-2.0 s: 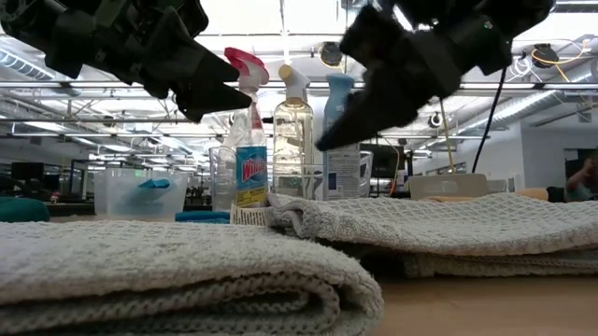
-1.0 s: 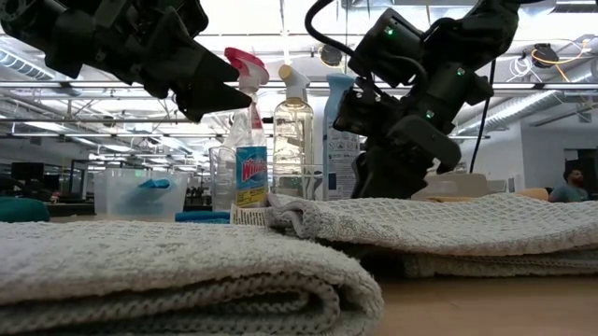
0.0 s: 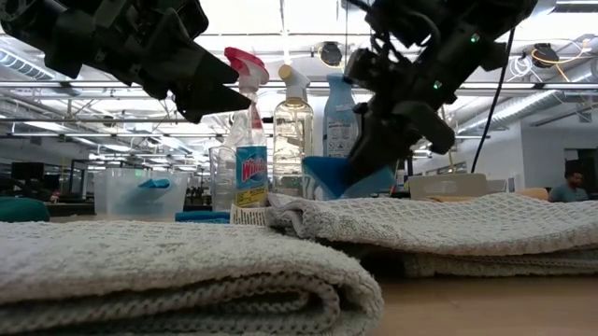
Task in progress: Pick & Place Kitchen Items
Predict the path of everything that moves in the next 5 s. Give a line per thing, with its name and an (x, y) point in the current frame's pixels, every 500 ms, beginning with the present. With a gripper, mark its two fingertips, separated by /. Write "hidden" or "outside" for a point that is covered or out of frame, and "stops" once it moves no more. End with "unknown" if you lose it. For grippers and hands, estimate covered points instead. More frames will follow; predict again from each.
blue sponge: (348, 177) (334, 152) (324, 119) (314, 91) (313, 88) (313, 88) (314, 90) (315, 95) (315, 102) (315, 110) (313, 117)
robot's left gripper: (250, 101)/(238, 76) (251, 100)/(240, 74) (253, 104)/(247, 82) (253, 104)/(247, 82) (258, 88)/(256, 63) (267, 75)/(266, 49) (304, 82)/(310, 59) (304, 87)/(310, 64) (306, 80)/(307, 75) (305, 86)/(307, 83) (303, 96)/(304, 94)
robot's right gripper: (336, 184)/(335, 183) (323, 160)/(322, 159) (314, 131)/(314, 129) (304, 104)/(304, 103) (302, 101)/(302, 99) (302, 100)/(302, 99) (302, 102)/(302, 101) (302, 103)/(302, 101) (302, 103)/(302, 102) (304, 105)/(304, 102) (318, 60)/(324, 60)

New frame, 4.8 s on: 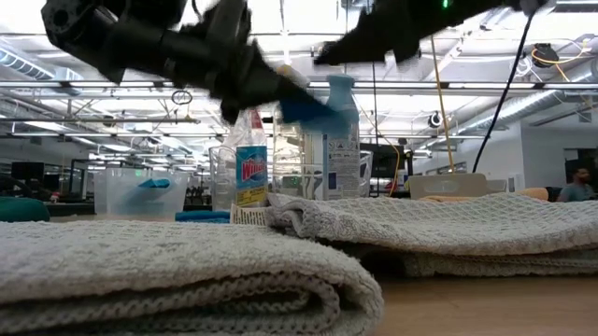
blue sponge: (315, 114) (311, 122) (316, 109) (317, 88) (318, 68) (319, 86) (294, 94) (225, 83) (163, 108) (140, 152) (136, 176)
robot's left gripper: (304, 92)/(305, 89) (302, 103)/(303, 100) (306, 90)/(307, 87) (311, 60)/(312, 56) (312, 49)/(311, 43) (309, 63)/(309, 57) (298, 69)/(298, 63) (222, 55)/(223, 51) (166, 90)/(169, 89) (145, 150)/(148, 149) (138, 163)/(144, 162)
robot's right gripper: (312, 75)/(314, 72) (324, 56)/(332, 57) (358, 94)/(340, 108) (309, 123)/(312, 118) (310, 95)/(312, 92) (308, 51)/(309, 50) (318, 24)/(318, 24) (324, 27)/(324, 27) (323, 27)/(323, 27) (321, 31)/(321, 31) (321, 33)/(321, 33)

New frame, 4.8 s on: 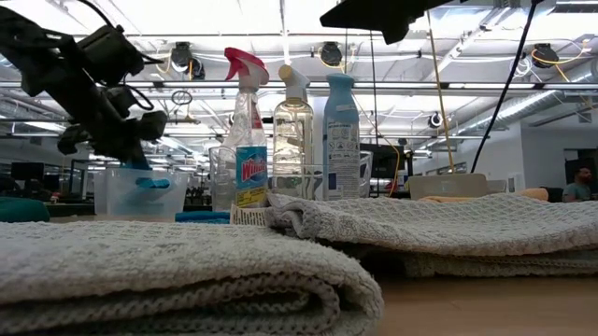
blue sponge: (136, 175) (134, 179) (133, 184) (133, 189) stops
robot's left gripper: (142, 161)/(146, 160) (131, 164)/(149, 161) (140, 164)/(166, 156) (135, 185)/(161, 182) (145, 173)/(170, 171) (167, 150)/(186, 140) (193, 126)/(203, 105) (194, 96)/(186, 63) (191, 153)/(178, 129) (222, 200)/(214, 203) (219, 227)/(215, 236)

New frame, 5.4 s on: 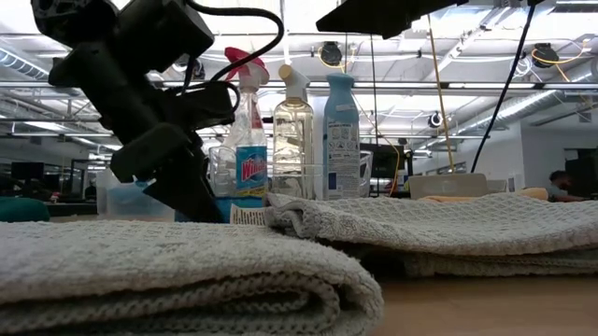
blue sponge: (220, 215) (213, 165) (191, 119) (172, 88) (158, 82) (151, 89) (148, 99) (140, 108) (126, 121) (123, 134) (123, 142)
robot's left gripper: (214, 232)/(212, 237) (208, 176)/(208, 175) (187, 132)/(187, 131) (170, 97)/(170, 97) (155, 91)/(156, 91) (148, 101)/(150, 100) (147, 108)/(148, 108) (142, 115)/(143, 115) (123, 129)/(125, 129) (114, 143)/(118, 143) (122, 145)/(126, 146)

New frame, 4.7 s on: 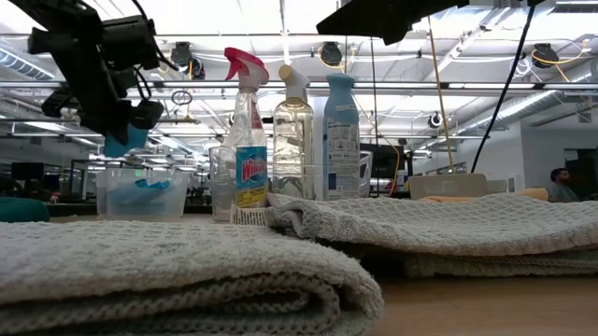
blue sponge: (125, 137) (122, 145) (123, 157) (124, 162) (125, 162) (126, 162) (127, 169) (129, 176) (132, 180) (136, 184) (139, 187)
robot's left gripper: (122, 142)/(124, 143) (119, 148)/(123, 148) (119, 164)/(122, 164) (123, 164)/(127, 164) (126, 162)/(129, 162) (122, 163)/(126, 163) (116, 163)/(132, 164) (120, 165)/(137, 166) (125, 168)/(140, 168) stops

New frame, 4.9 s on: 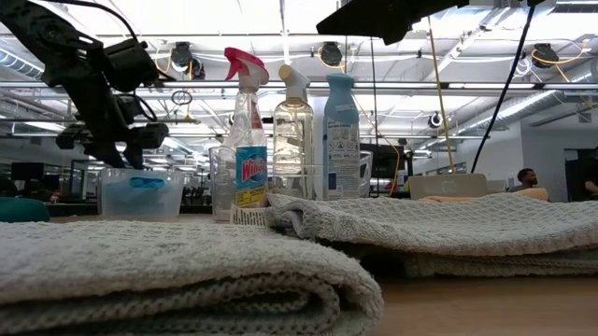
robot's left gripper: (127, 170)/(142, 170) (135, 172)/(149, 172) (169, 157)/(180, 154) (178, 113)/(185, 103) (175, 82)/(176, 66) (149, 26)/(134, 3) (141, 16)/outside (154, 12)/outside (161, 27)/(149, 11) (162, 36)/(150, 22) (153, 40)/(142, 26)

